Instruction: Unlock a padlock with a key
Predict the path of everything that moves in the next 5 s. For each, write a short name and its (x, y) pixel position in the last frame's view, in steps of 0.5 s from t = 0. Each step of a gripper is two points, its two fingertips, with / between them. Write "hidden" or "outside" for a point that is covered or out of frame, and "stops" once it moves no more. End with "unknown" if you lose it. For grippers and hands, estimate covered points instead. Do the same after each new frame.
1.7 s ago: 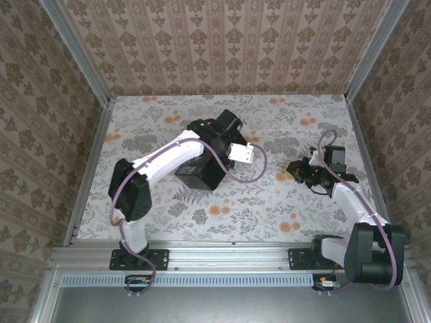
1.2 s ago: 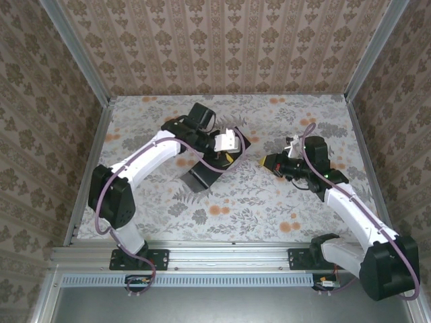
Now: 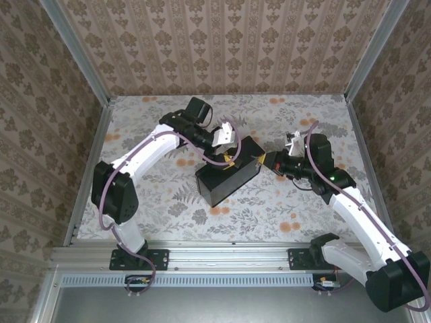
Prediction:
silver keys on a ring: (257, 160) (258, 165) (260, 170) (261, 171) (259, 171) (255, 169) (250, 167) stops
robot's left gripper: (237, 148)/(235, 164) (241, 155)/(237, 171) (243, 156)/(239, 170) (245, 158)/(241, 170) (245, 160)/(243, 167) (242, 159)/(240, 165) stops
robot's right gripper: (261, 158)/(261, 158) (262, 159)/(262, 159) (262, 165)/(262, 165) (263, 165)/(263, 165) (261, 169)/(261, 169) (257, 165)/(257, 165) (252, 164)/(252, 164) stops

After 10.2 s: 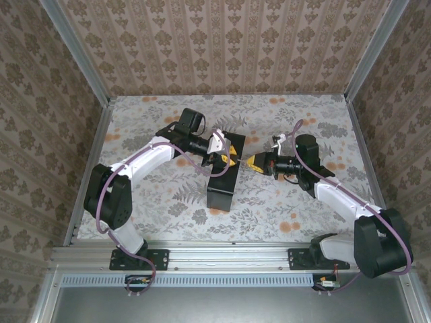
robot's right gripper: (248, 161)/(248, 161) (247, 161)/(247, 161) (247, 162)/(247, 162) (246, 163)/(246, 163) (243, 162)/(243, 162) (237, 159)/(237, 160) (249, 157)/(252, 157) (244, 163)/(248, 155) (238, 163)/(242, 153) (238, 162)/(240, 156) (240, 162)/(240, 160)

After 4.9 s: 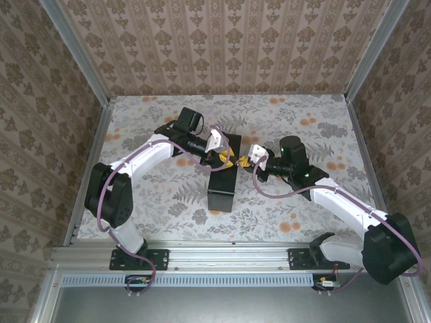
silver keys on a ring: (238, 163) (238, 167) (233, 166) (229, 166) (224, 163) (222, 162) (223, 161) (220, 165) (220, 166) (218, 164) (216, 161)
robot's left gripper: (234, 158)/(233, 163) (236, 162)/(235, 168) (235, 160)/(234, 166) (232, 143)/(231, 157) (212, 132)/(220, 142) (196, 151)/(208, 154) (196, 153)/(208, 155) (197, 154)/(208, 156) (200, 153)/(211, 154) (203, 149)/(214, 150) (207, 143)/(218, 142)
robot's right gripper: (240, 161)/(240, 160) (237, 166)/(238, 164) (236, 163)/(237, 162) (240, 164)/(244, 161) (230, 164)/(234, 155) (230, 166)/(233, 155) (231, 164)/(234, 154) (227, 170)/(230, 159) (226, 169)/(227, 162) (226, 167)/(227, 160) (222, 165)/(221, 159)

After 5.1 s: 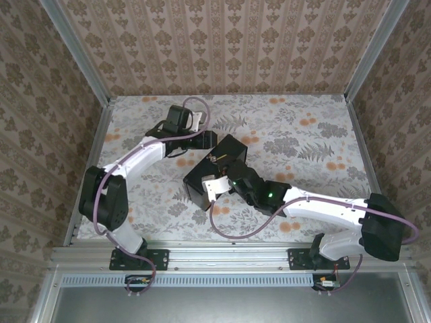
robot's left gripper: (208, 141)/(218, 140) (209, 134)/(219, 133) (204, 127)/(214, 126) (202, 132)/(212, 131) (201, 132)/(211, 131) (201, 132)/(211, 131) (194, 134)/(205, 133) (185, 148)/(197, 145) (178, 156)/(191, 154) (176, 173)/(189, 172) (181, 171)/(190, 170)
robot's right gripper: (221, 165)/(219, 159) (218, 170)/(213, 162) (228, 171)/(228, 156) (224, 156)/(229, 152) (217, 160)/(218, 160) (210, 170)/(212, 169) (212, 170)/(221, 161) (211, 176)/(217, 164) (215, 172)/(216, 166) (215, 170)/(215, 164) (214, 168)/(213, 162)

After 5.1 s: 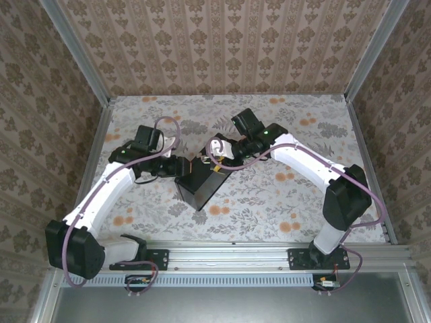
black metal lock box: (207, 172) (205, 169) (202, 169) (200, 167) (201, 166) (201, 166) (201, 166) (201, 166) (202, 165) (203, 162) (204, 159)
silver keys on a ring: (209, 161) (207, 156) (206, 160) (203, 166) (196, 174) (229, 159) hidden (265, 186) stops
robot's left gripper: (182, 170)/(191, 169) (183, 164)/(188, 163) (183, 156)/(188, 155) (189, 152)/(193, 152) (188, 148)/(193, 147) (182, 139)/(190, 138) (178, 140)/(188, 139) (180, 143)/(190, 143) (184, 147)/(194, 146) (187, 149)/(196, 148) (206, 145)/(216, 146)
robot's right gripper: (214, 168)/(212, 162) (213, 161)/(211, 156) (211, 164)/(208, 159) (208, 165)/(205, 159) (197, 177)/(194, 172) (229, 165)/(230, 160) (262, 171)/(268, 169) (265, 166)/(271, 166) (221, 172)/(221, 172) (212, 162)/(213, 163) (221, 154)/(223, 154)

